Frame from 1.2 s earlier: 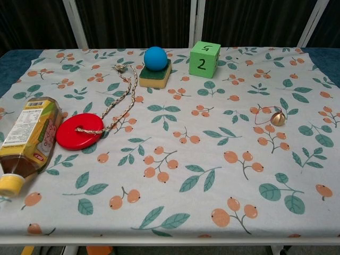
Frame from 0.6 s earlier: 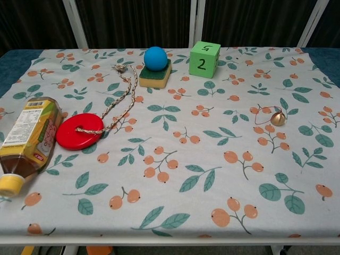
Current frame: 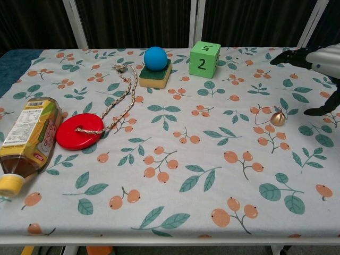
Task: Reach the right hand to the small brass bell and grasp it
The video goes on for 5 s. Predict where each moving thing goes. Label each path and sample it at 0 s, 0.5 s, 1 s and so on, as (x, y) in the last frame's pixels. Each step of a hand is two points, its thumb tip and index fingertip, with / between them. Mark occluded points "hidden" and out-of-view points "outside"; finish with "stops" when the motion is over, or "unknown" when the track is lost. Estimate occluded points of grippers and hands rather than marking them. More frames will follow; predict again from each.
small brass bell with red loop: (278, 118) (278, 118) (277, 118) (277, 118) (277, 118) (276, 118) (276, 116) (278, 102) (283, 89) (289, 87) (289, 106)
five-fingered robot hand: (304, 113)/(270, 63) (283, 122)/(258, 94) (280, 118)/(269, 105) (280, 116)/(274, 107) (280, 115)/(278, 109) (281, 114)/(280, 111) (282, 112)/(281, 109) (287, 98)/(286, 95) (293, 85)/(293, 82) (298, 83)/(298, 81) (297, 102)/(297, 100)

